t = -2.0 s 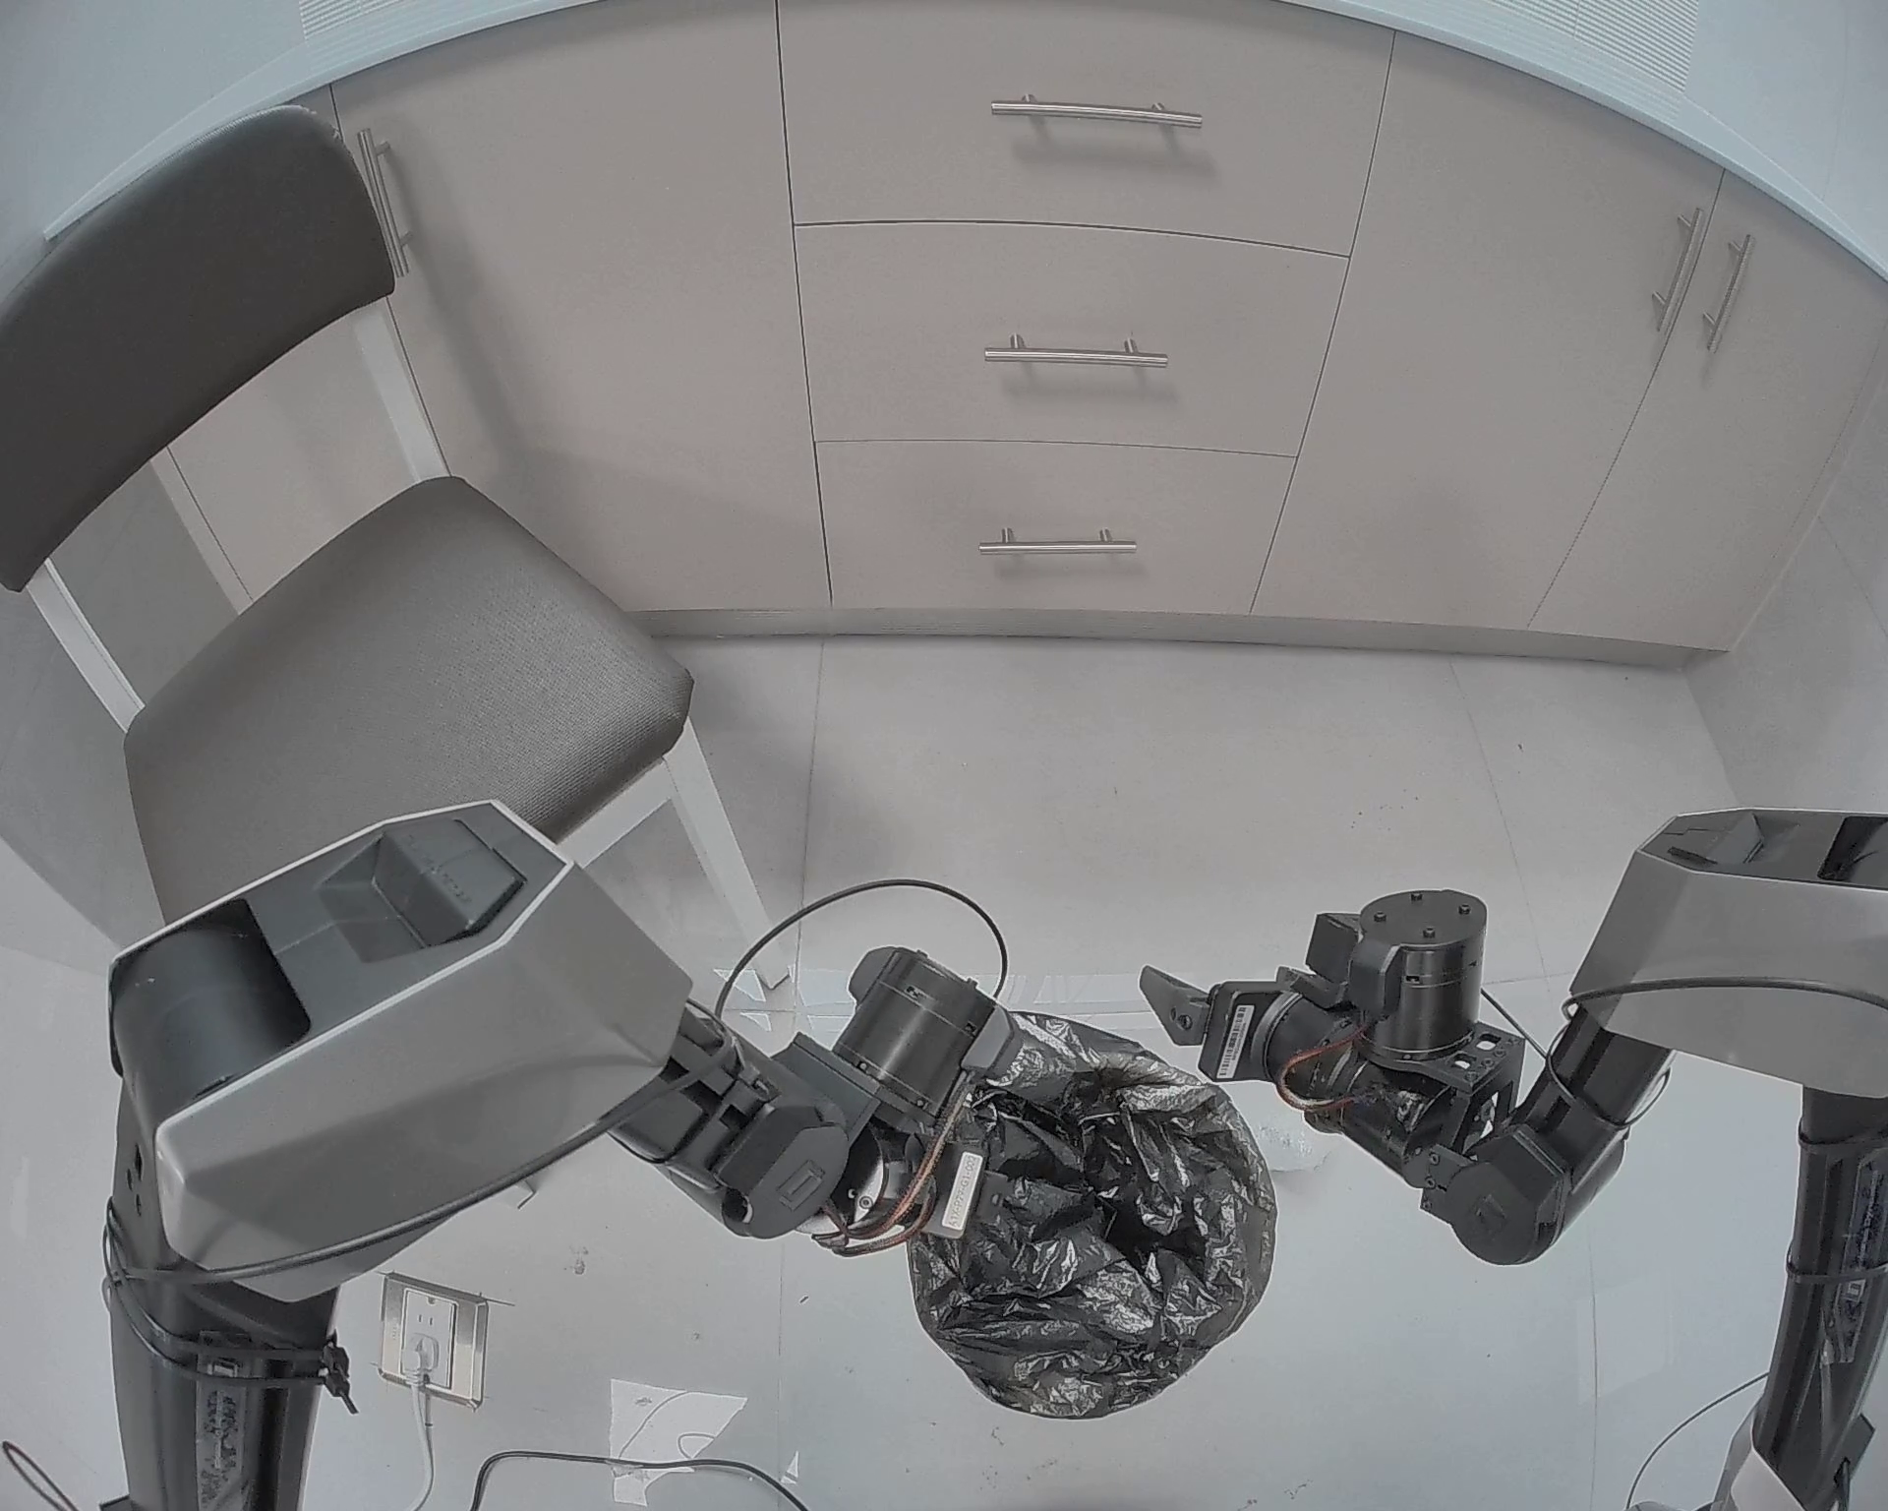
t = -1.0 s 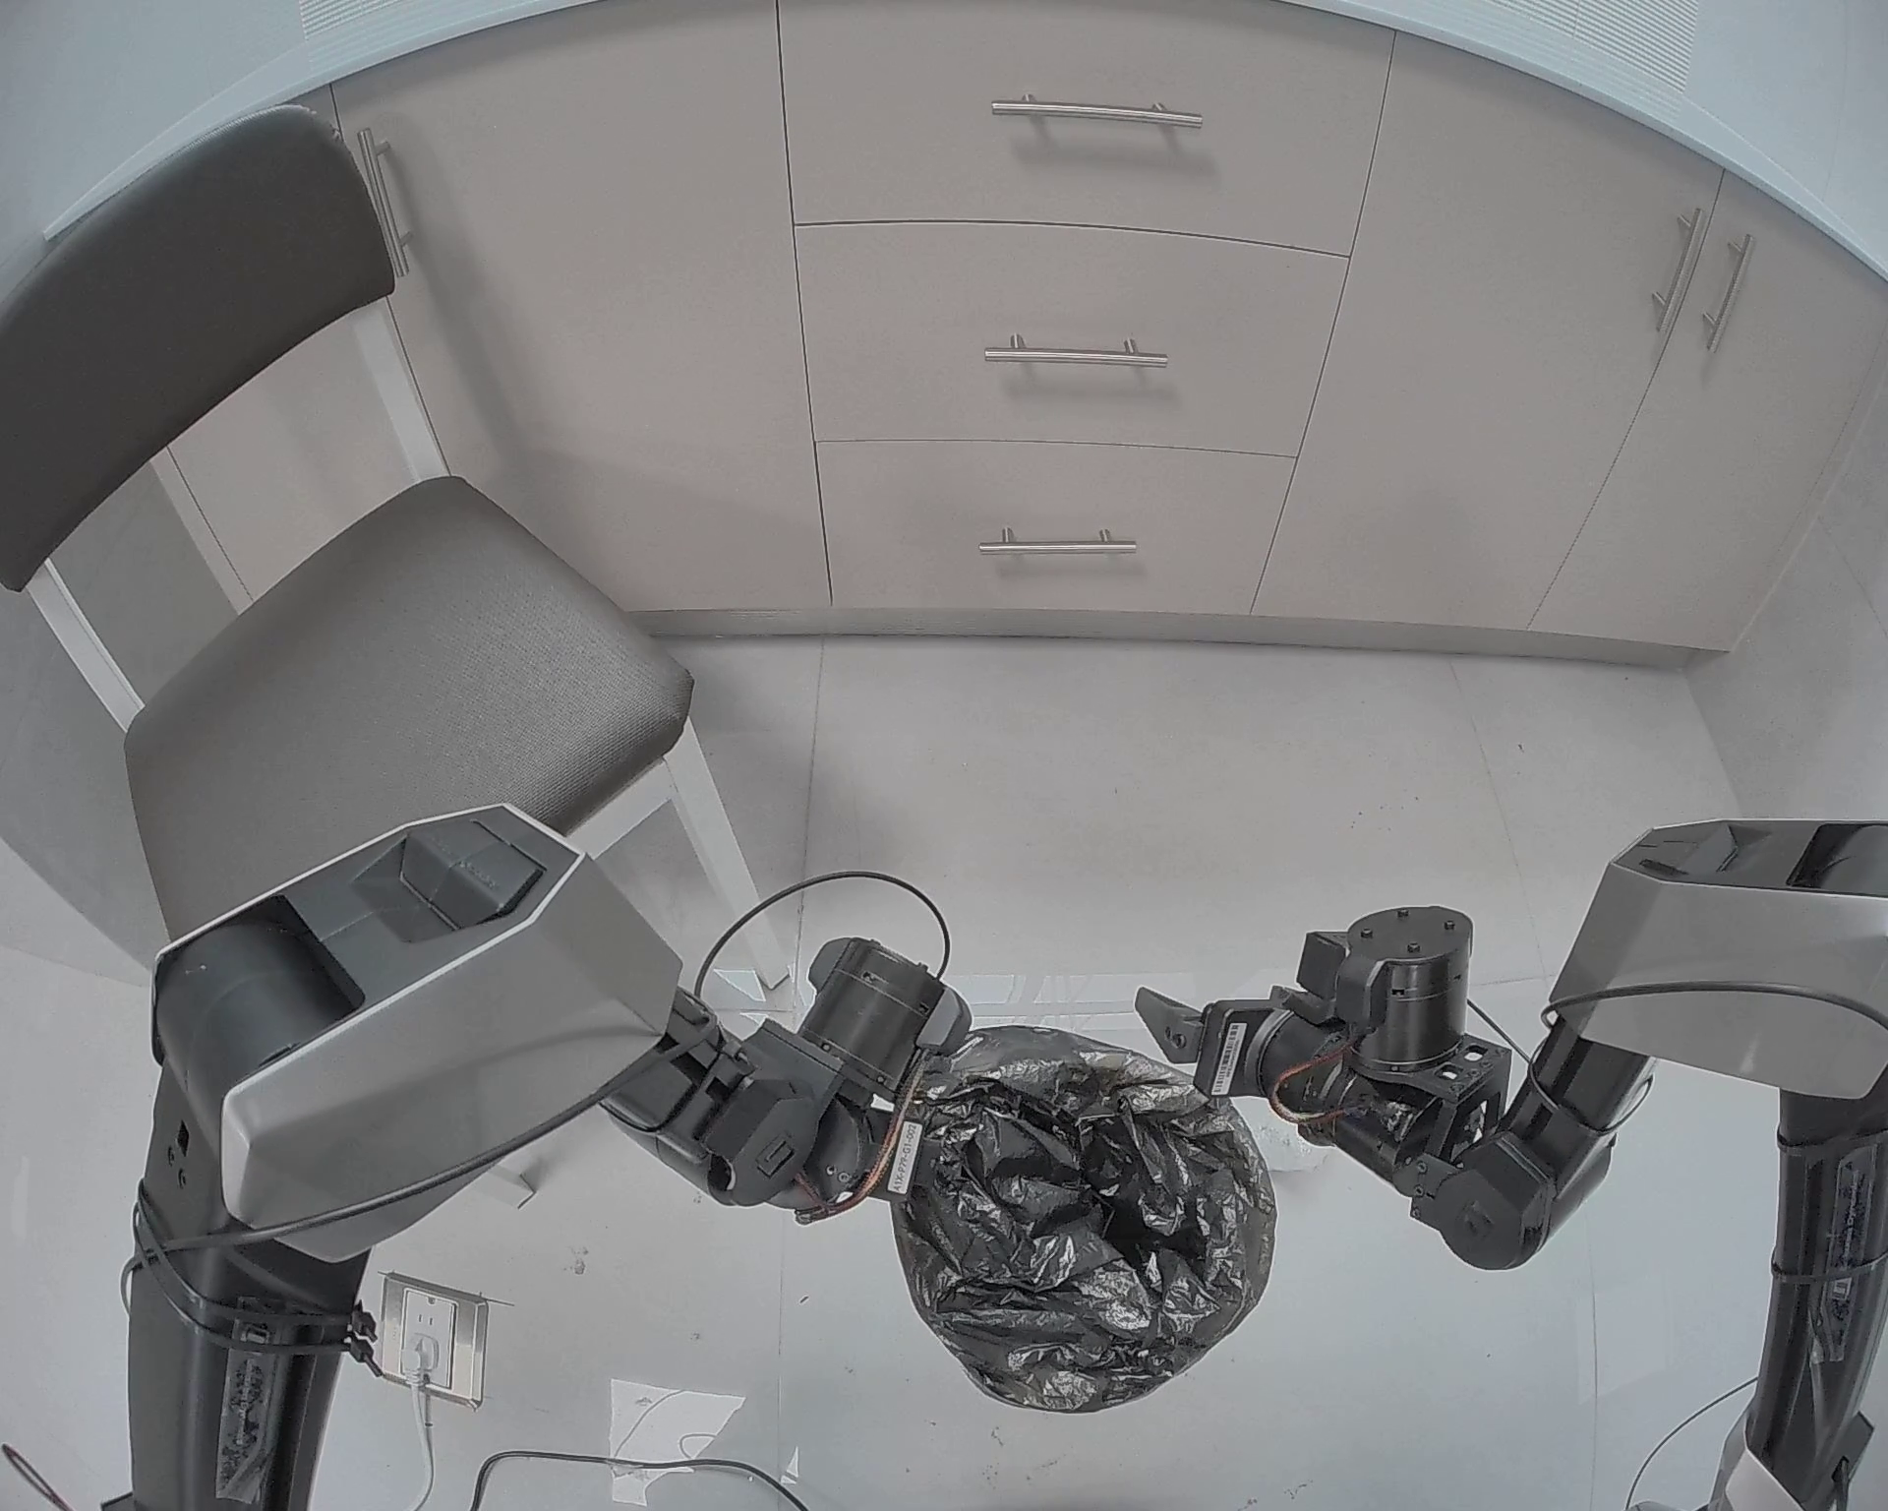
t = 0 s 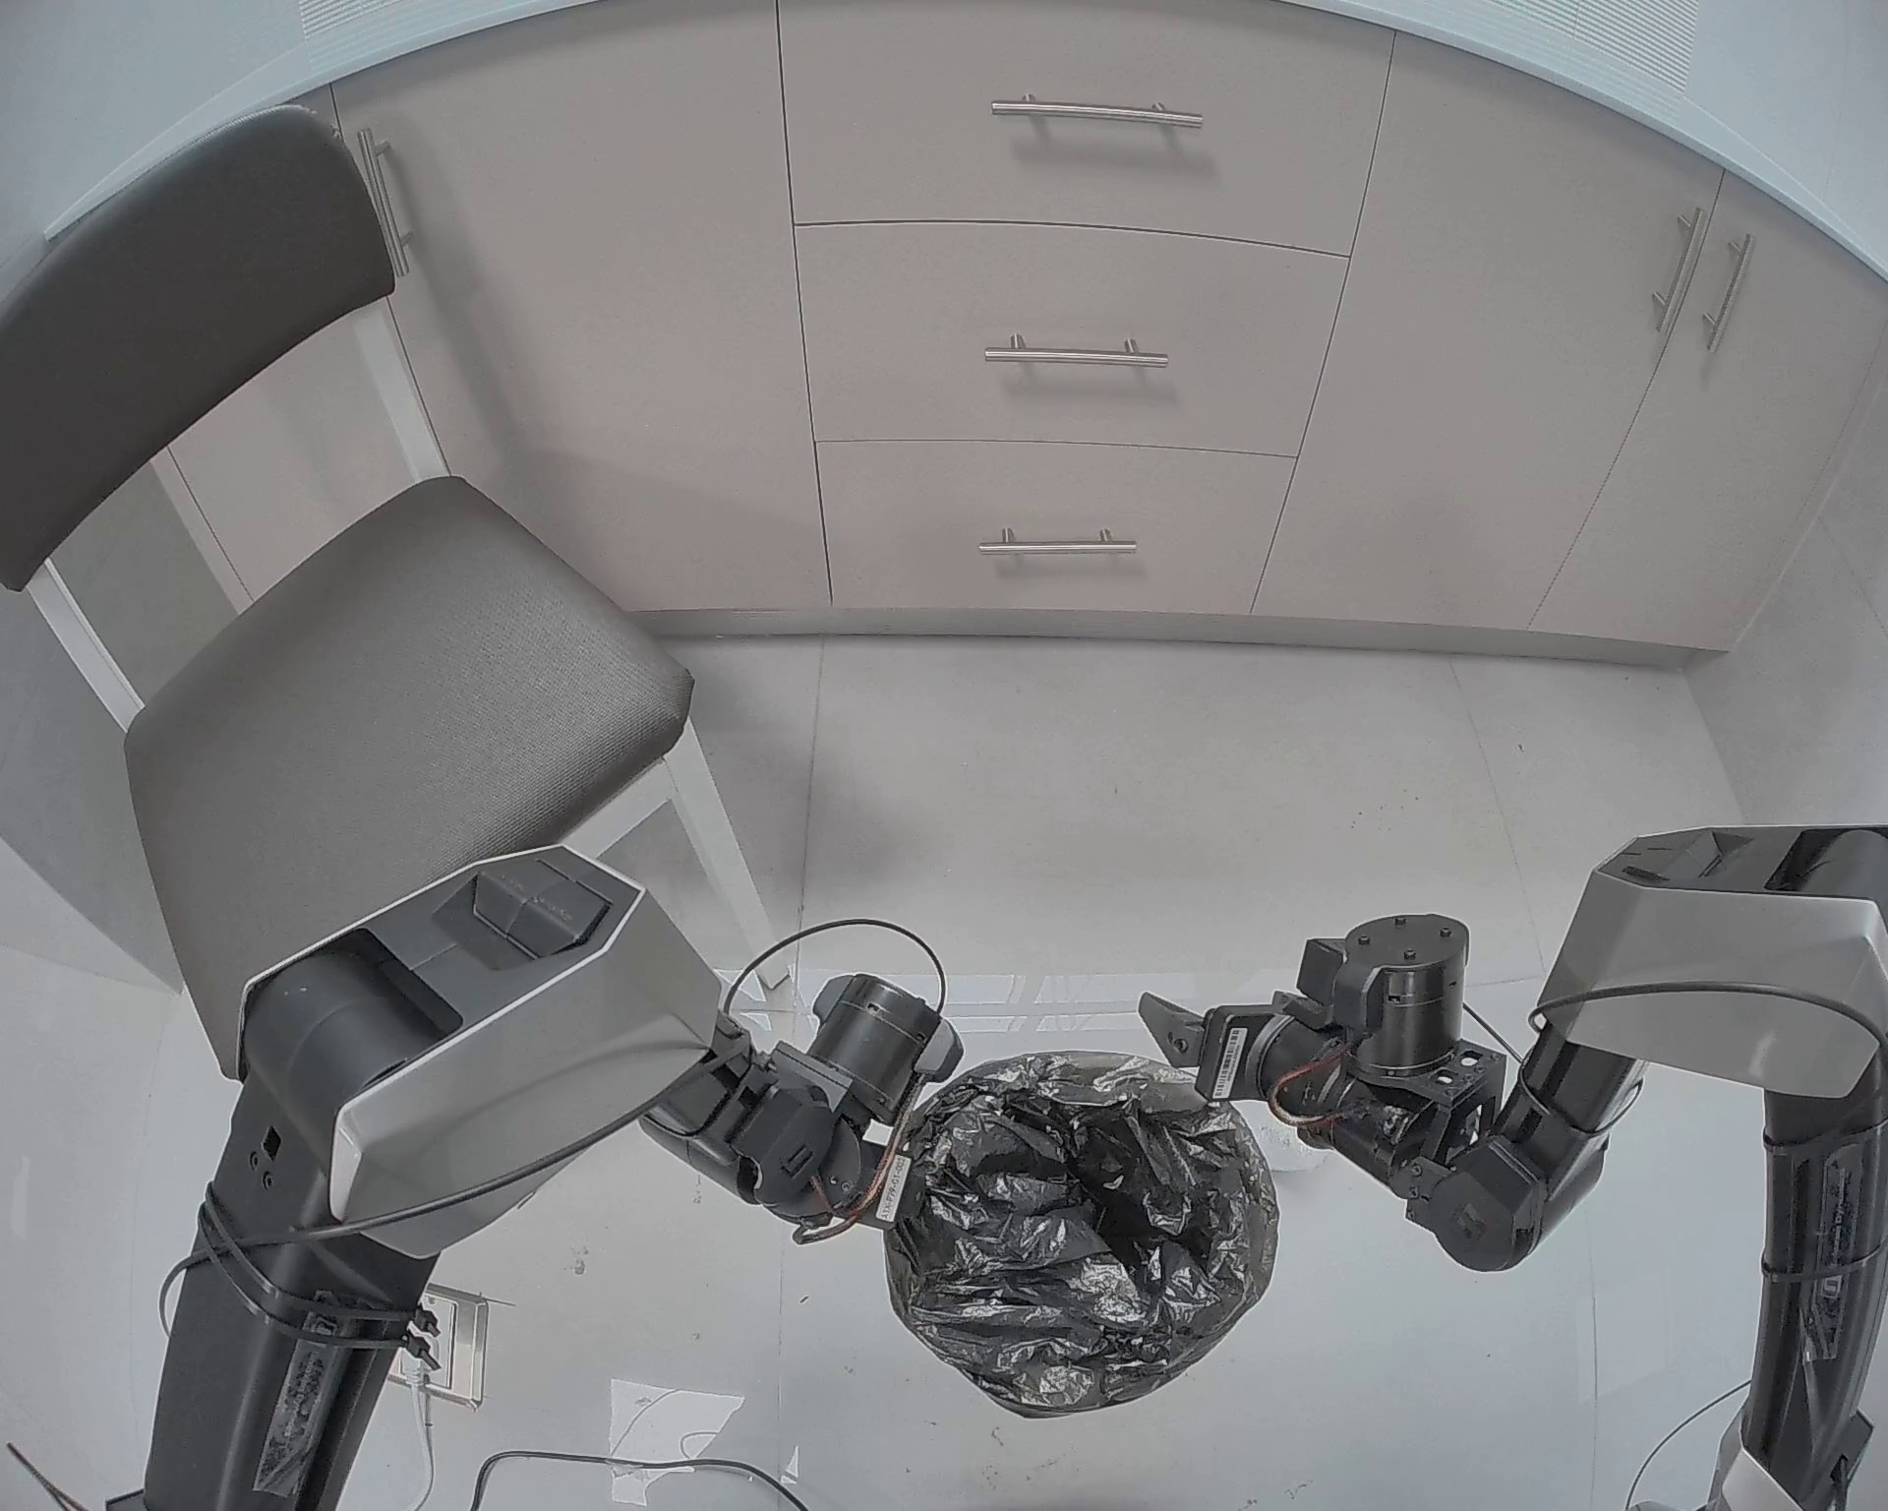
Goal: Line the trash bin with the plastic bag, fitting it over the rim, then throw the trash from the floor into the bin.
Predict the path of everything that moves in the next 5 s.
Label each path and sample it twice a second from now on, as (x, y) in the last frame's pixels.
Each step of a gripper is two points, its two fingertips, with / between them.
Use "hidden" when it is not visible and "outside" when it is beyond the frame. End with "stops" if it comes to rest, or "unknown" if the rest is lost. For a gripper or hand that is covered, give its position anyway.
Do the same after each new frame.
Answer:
robot's left gripper: (759, 1153)/(892, 1192) (778, 1103)/(930, 1112) (697, 1018)/(886, 1007) (179, 922)/(341, 916) outside/(38, 1165) outside/(59, 1232) (66, 1266)/(200, 1327) (47, 1268)/(168, 1305) stops
robot's right gripper: (1155, 996)/(1280, 995) (1157, 994)/(1282, 994) (1172, 987)/(1295, 989) (1187, 978)/(1309, 981) (1197, 972)/(1317, 975) (1196, 968)/(1317, 970) (1217, 869)/(1340, 864) (1242, 740)/(1360, 743) (1254, 782)/(1362, 777) (1258, 1036)/(1354, 1009) (1252, 1083)/(1347, 1050)

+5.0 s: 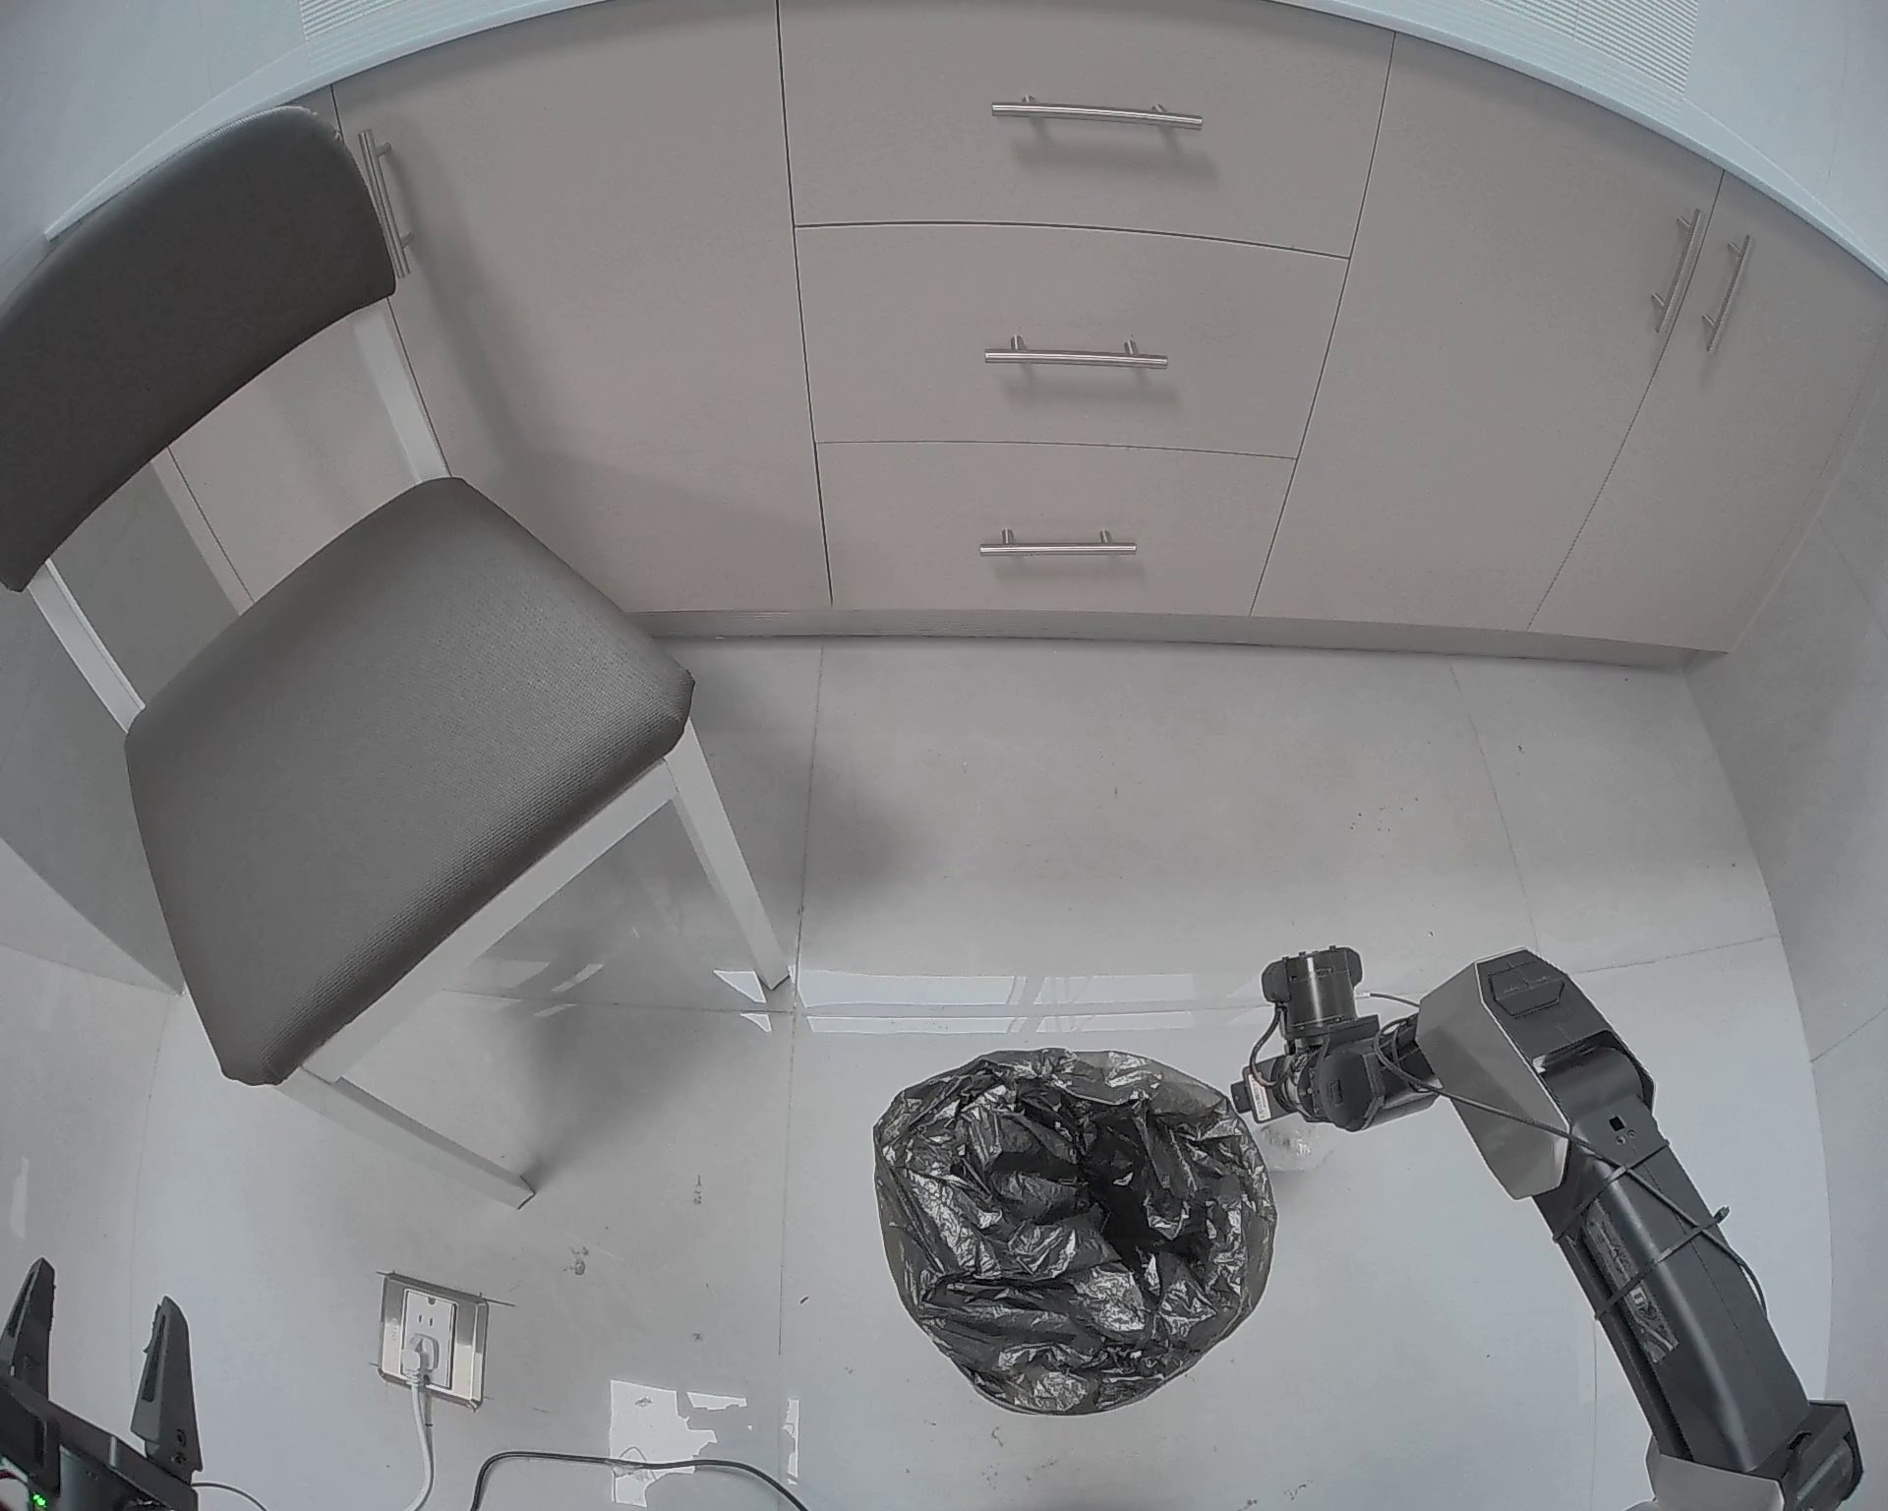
crumpled white paper ball: (1298, 1130) (1298, 1130) (1298, 1130) (1298, 1130) (1295, 1142) (1289, 1163) (1283, 1175) (1283, 1175) (1283, 1175) (1283, 1175) (1299, 1192)
robot's right gripper: (1252, 1083)/(1347, 1050) (1253, 1125)/(1346, 1085) (1246, 1132)/(1338, 1090) (1246, 1135)/(1336, 1089) (1247, 1137)/(1336, 1087) (1284, 1116)/(1299, 1107) (1294, 1113)/(1297, 1111) (1257, 1140)/(1344, 1091) (1268, 1195)/(1354, 1140) (1301, 1175)/(1324, 1161) (1307, 1180)/(1337, 1164)

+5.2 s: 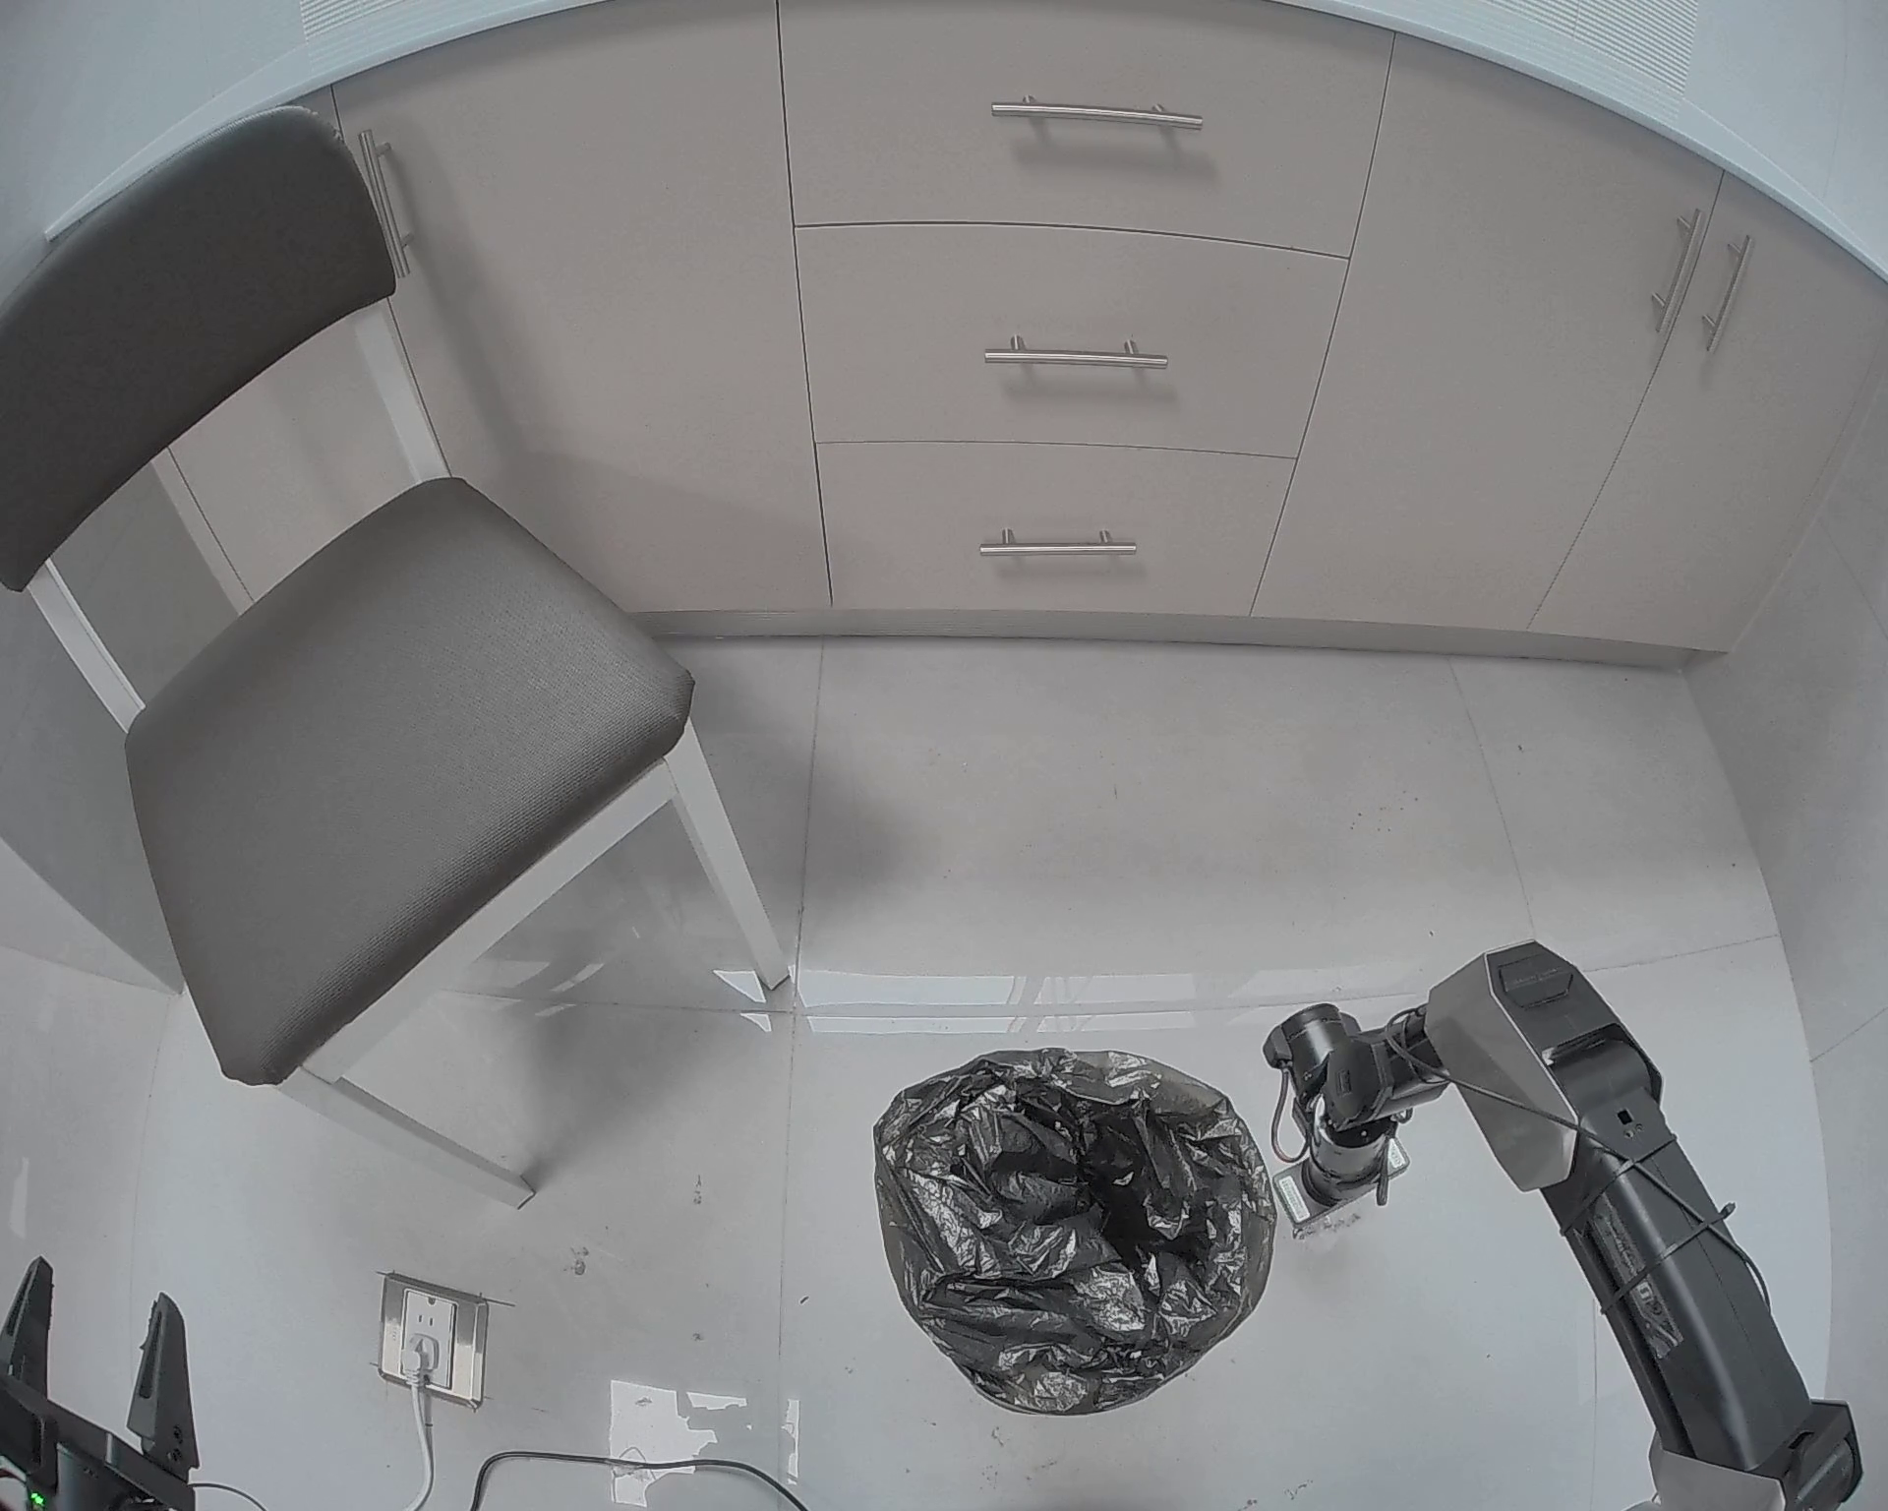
crumpled white paper ball: (1310, 1204) (1351, 1003) (1207, 1072) (1085, 1148) (1085, 1202) (1071, 1222) (1056, 1231) stops
robot's left gripper: (46, 1268)/(165, 1302) (55, 1268)/(178, 1311) (85, 1274)/(219, 1341) stops
robot's right gripper: (1326, 1205)/(1355, 1189) (1349, 1001)/(1384, 987) (1193, 968)/(1236, 940) (1091, 1104)/(1136, 1070) (1051, 1199)/(1091, 1162) (1011, 1225)/(1132, 1120) (1011, 1221)/(1132, 1116) (1077, 1077)/(1210, 965) (1491, 638)/(1623, 542) outside outside

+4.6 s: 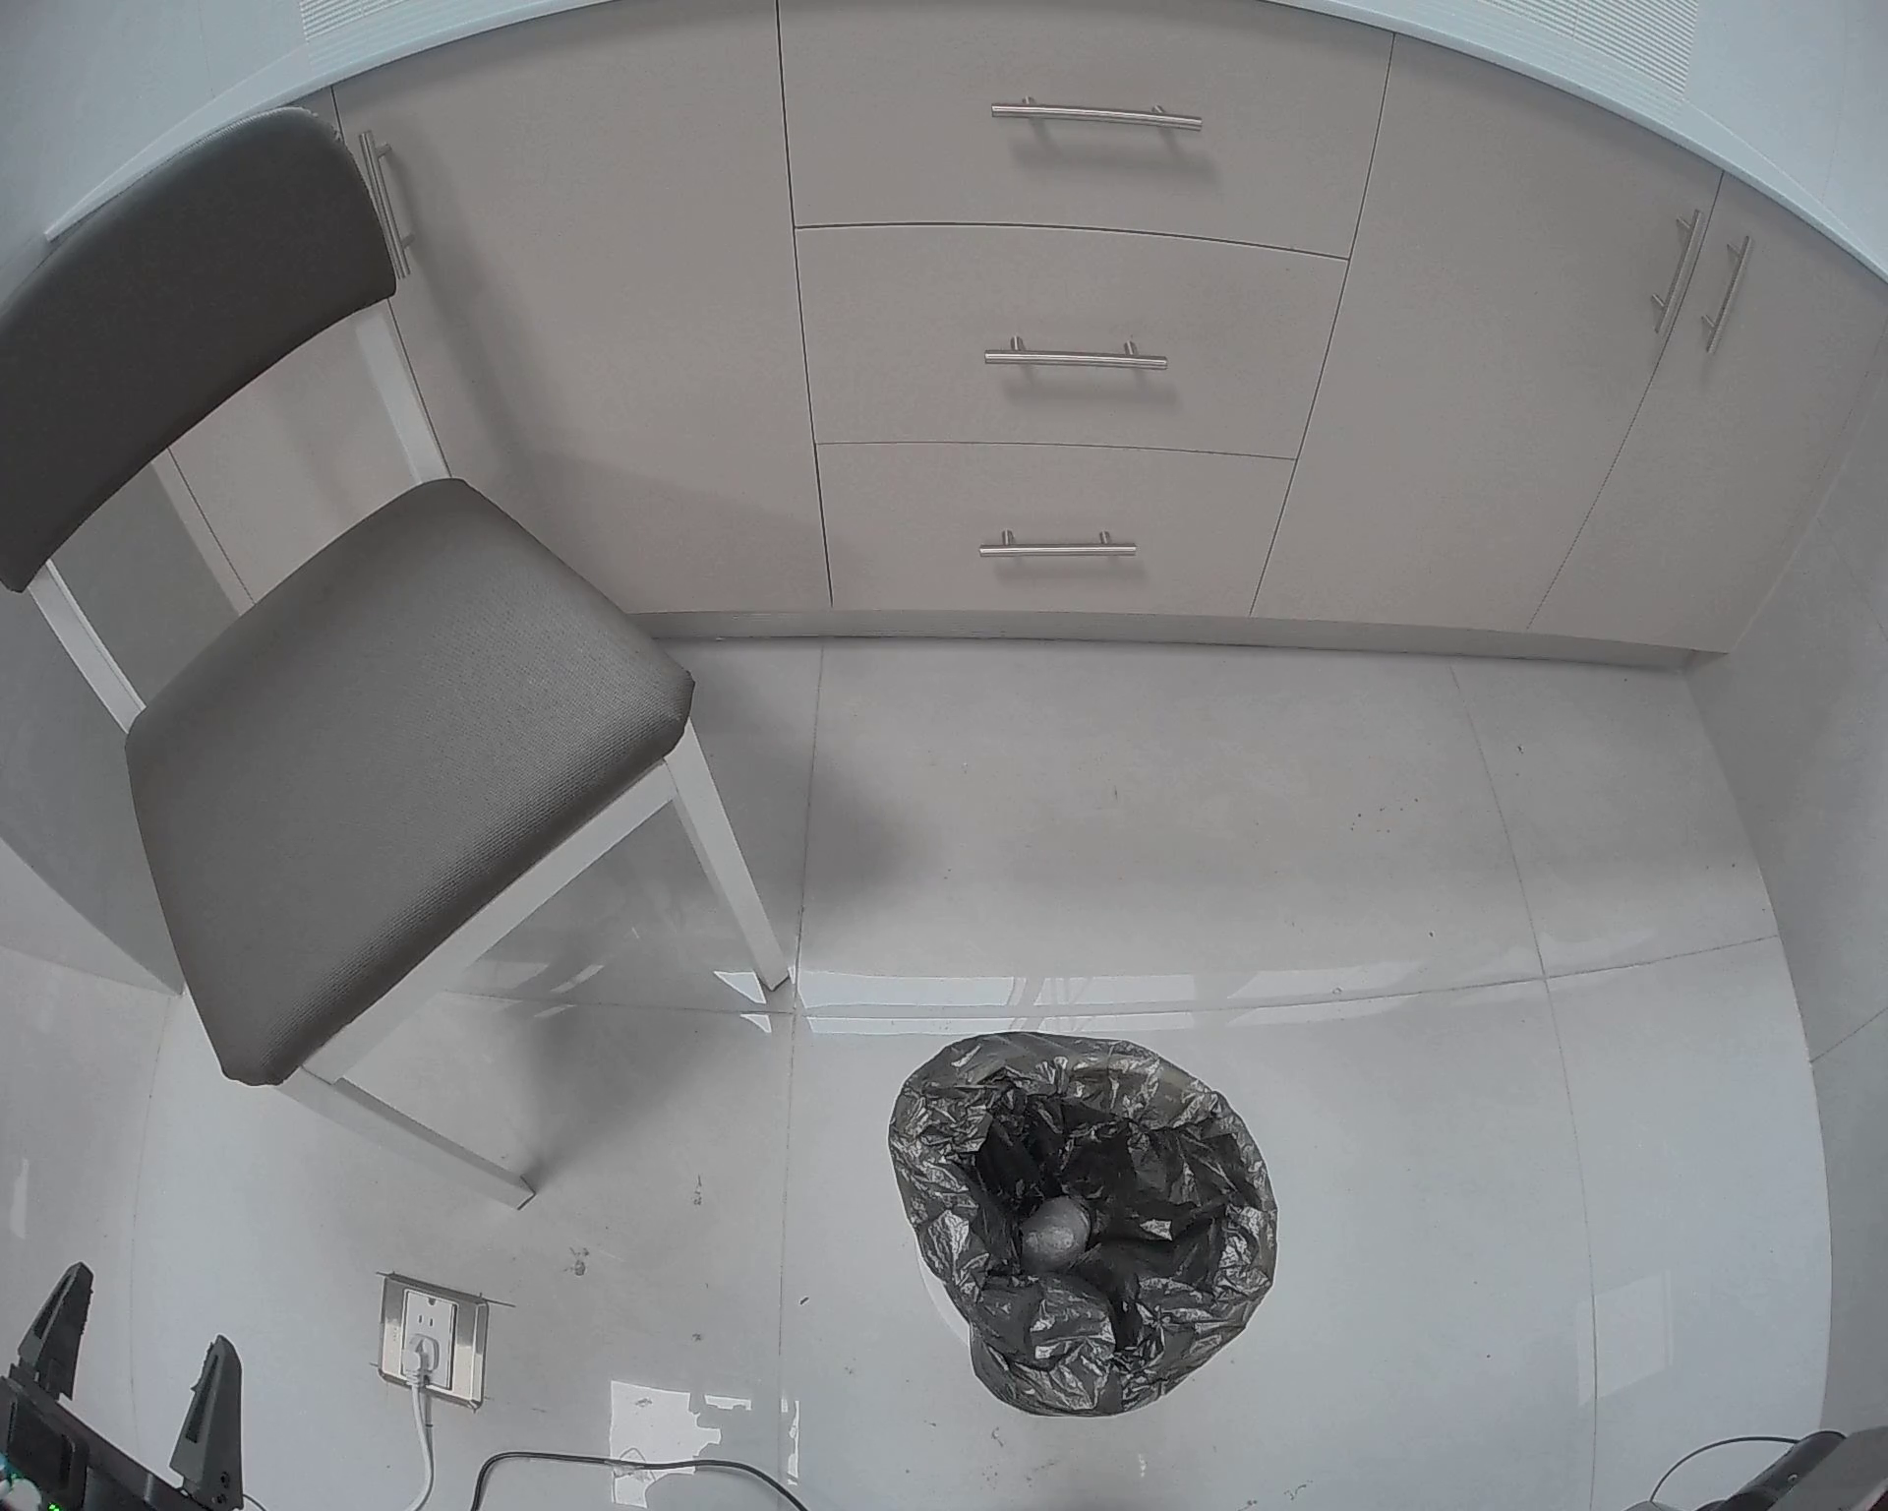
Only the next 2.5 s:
robot's right gripper: outside outside outside outside (1787, 1270)/outside (1768, 1280)/(1868, 1213)

